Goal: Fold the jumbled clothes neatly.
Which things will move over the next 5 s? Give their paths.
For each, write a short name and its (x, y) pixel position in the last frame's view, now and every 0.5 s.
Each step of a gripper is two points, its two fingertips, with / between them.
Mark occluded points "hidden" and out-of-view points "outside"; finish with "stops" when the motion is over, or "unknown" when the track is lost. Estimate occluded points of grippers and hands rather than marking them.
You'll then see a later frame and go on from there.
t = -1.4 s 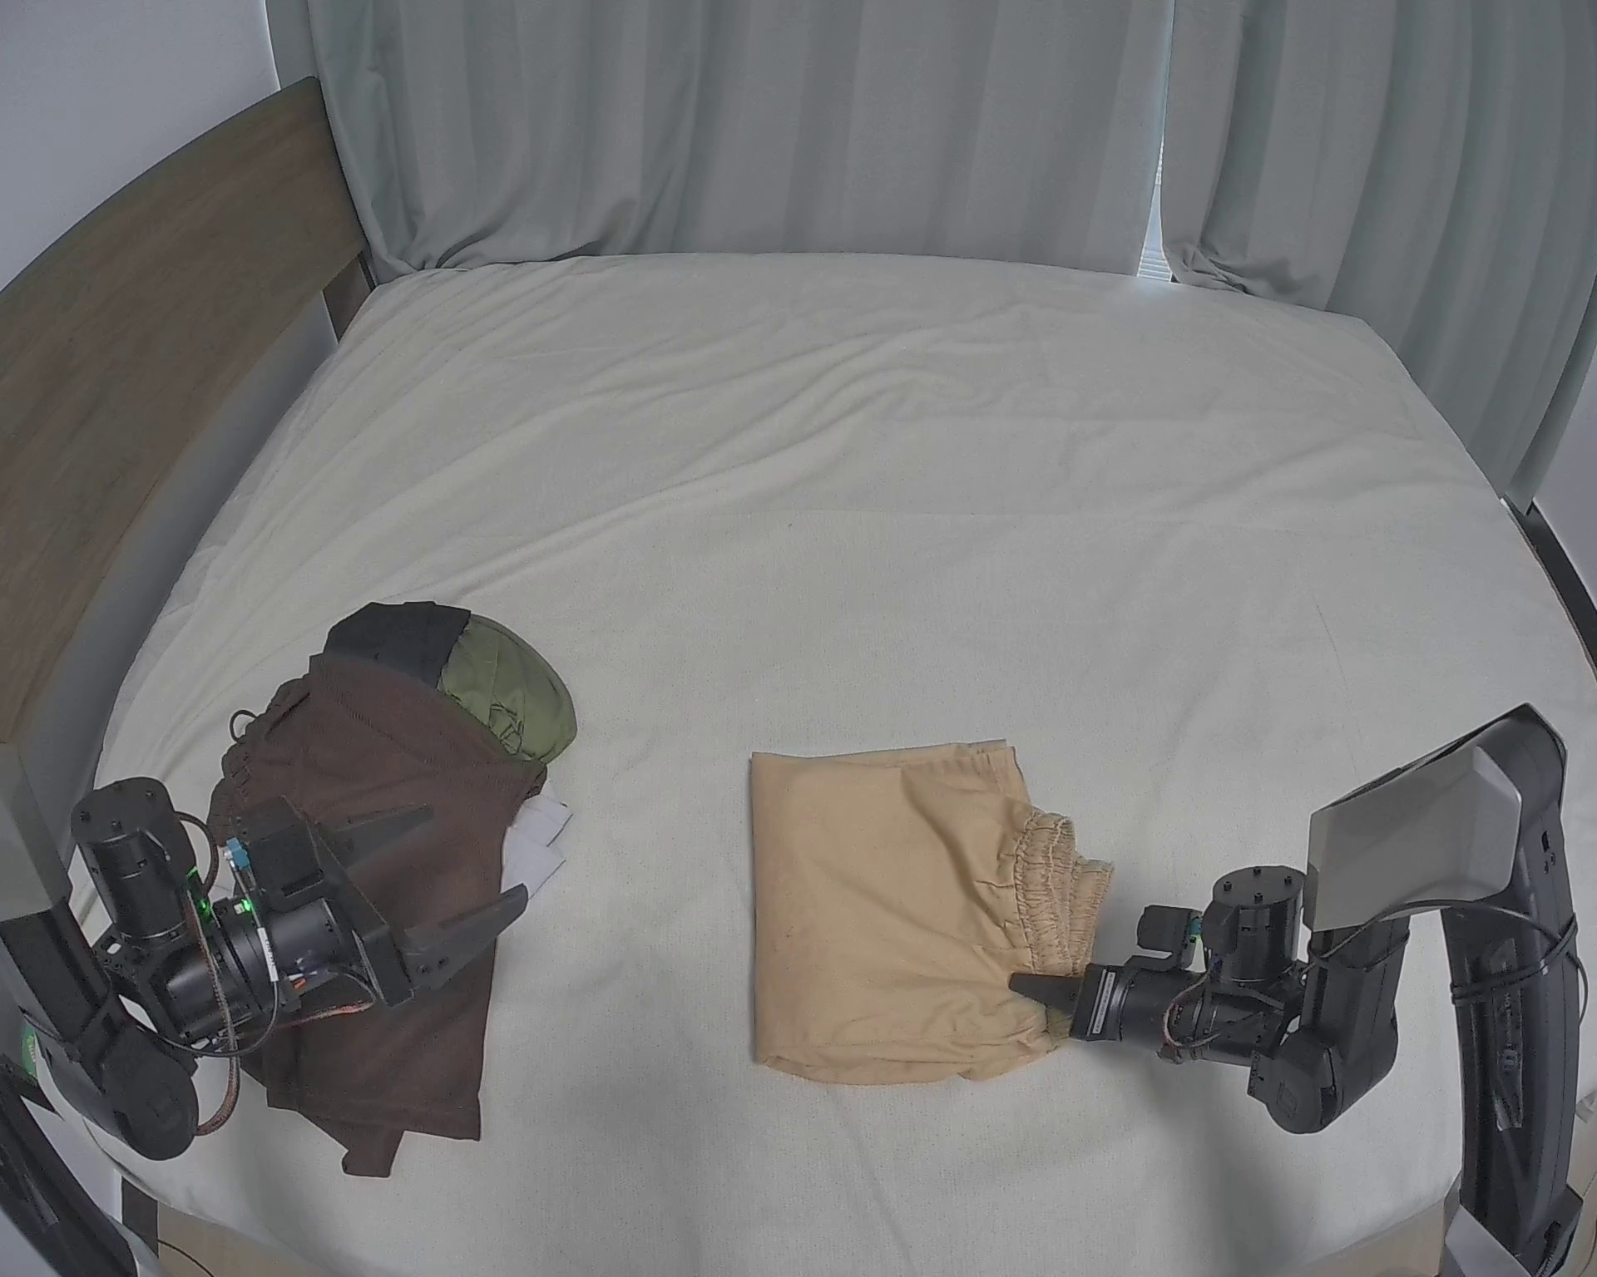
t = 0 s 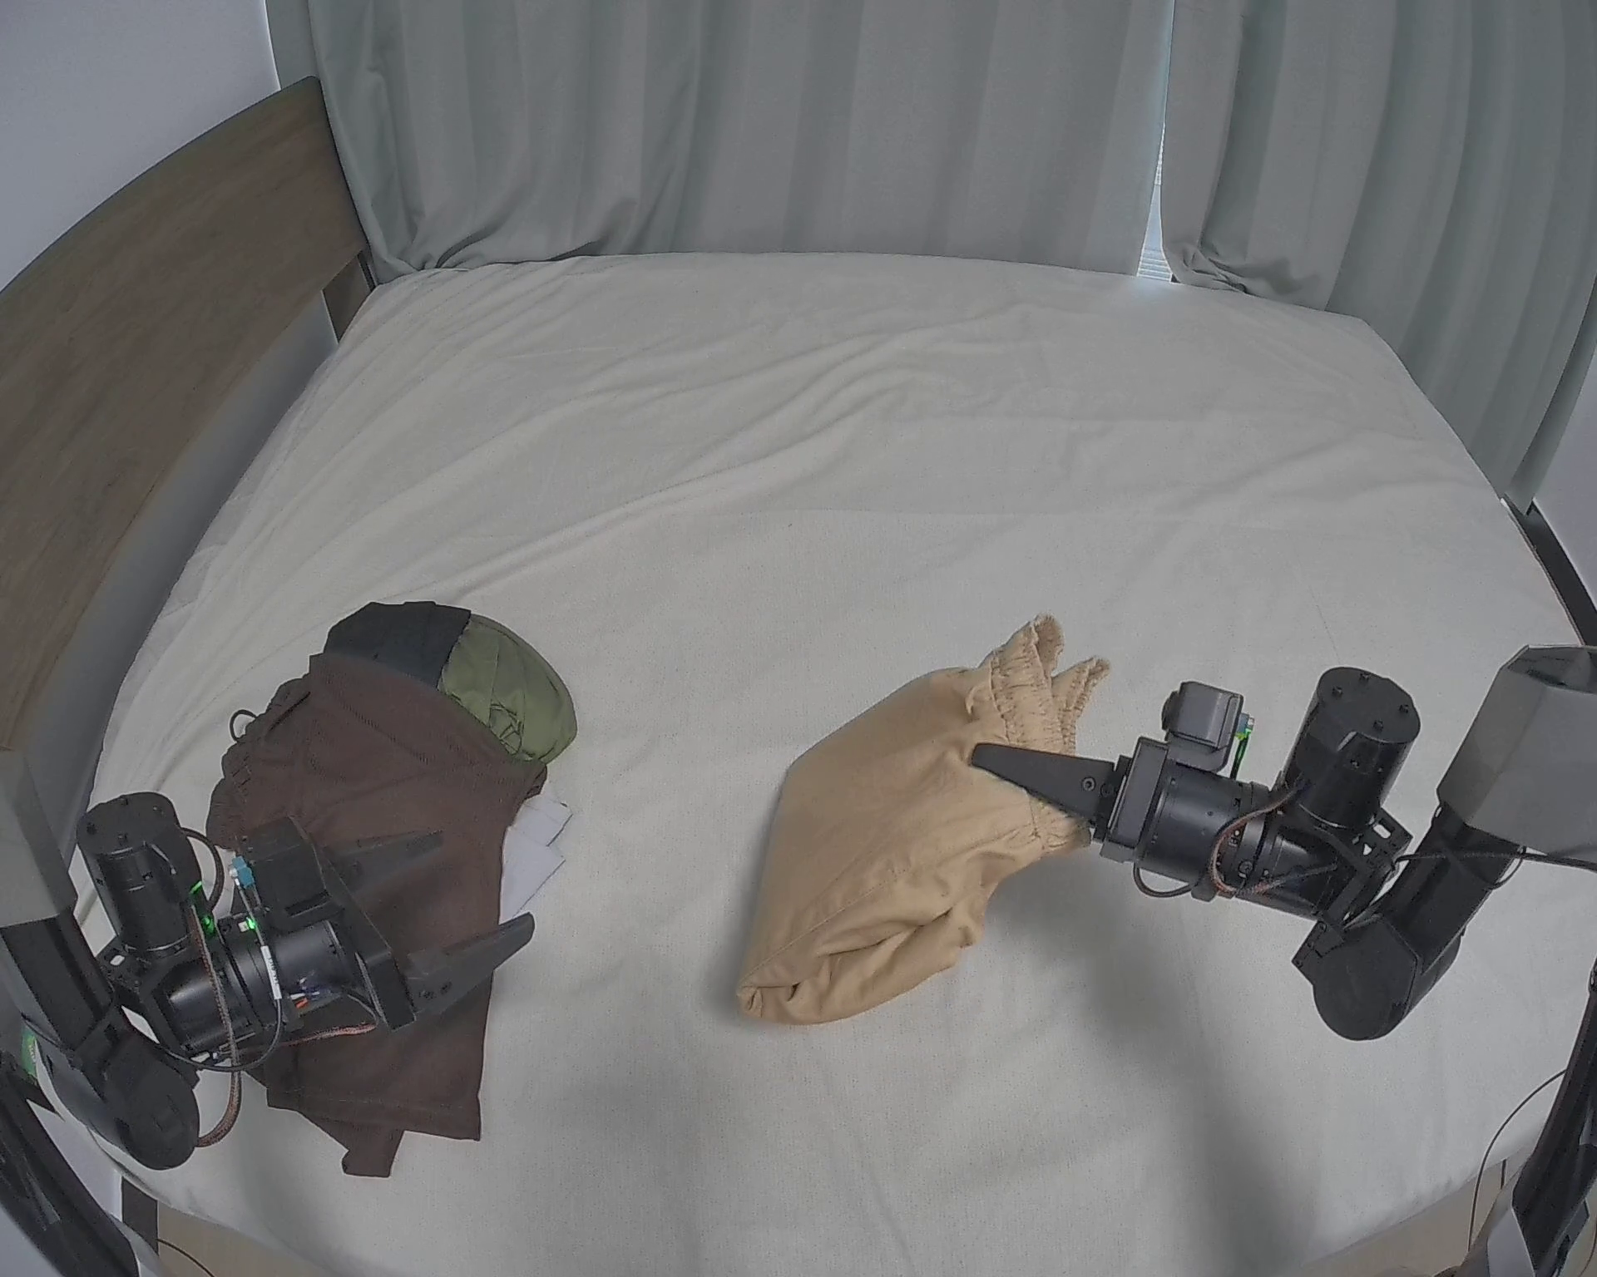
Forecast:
folded khaki shorts: (908, 828) (893, 753) (878, 678) (864, 620) (853, 586) (858, 696) (871, 731) (883, 743) stops
robot's right gripper: (980, 740)/(985, 748) (971, 585)/(971, 599) (954, 528)/(955, 543) (932, 514)/(934, 528) (922, 497)/(924, 512) (941, 639)/(944, 651) (962, 720)/(966, 731) (973, 739)/(990, 771) (1043, 727)/(1068, 767) (1032, 629)/(1053, 668) (950, 698)/(979, 726)

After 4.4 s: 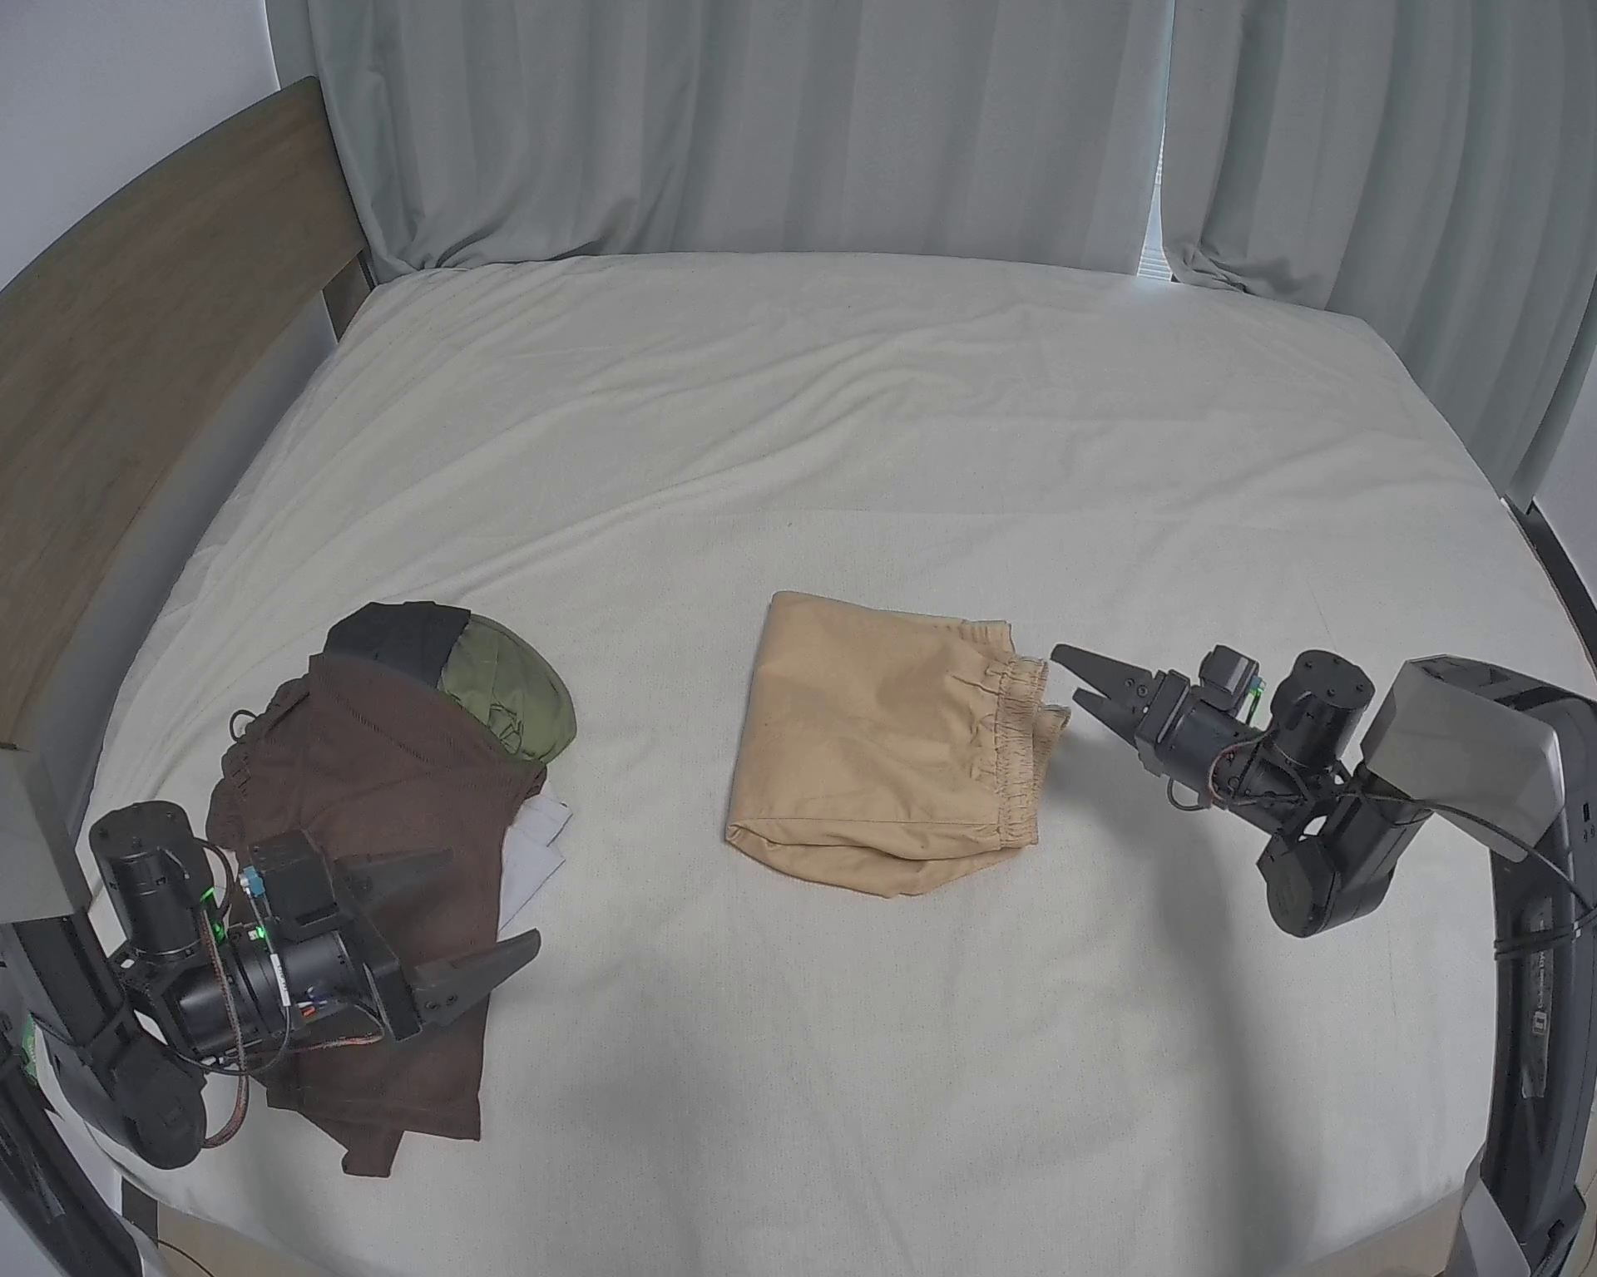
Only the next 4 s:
robot's left gripper: (450, 851)/(531, 936) (452, 859)/(532, 942) (452, 863)/(533, 945) (464, 864)/(539, 959) (515, 921)/(555, 1079) (527, 965)/(548, 1207) (411, 1042)/outside (246, 1104)/outside (76, 1067)/(188, 1127)
robot's right gripper: (1055, 644)/(1076, 684) (956, 669)/(982, 702) (961, 728)/(994, 753) (988, 757)/(1055, 723) (1172, 737)/(1248, 699) (1368, 754)/(1435, 690) (1485, 948)/(1548, 843) (1520, 1021)/outside (1505, 1064)/(1588, 1009)

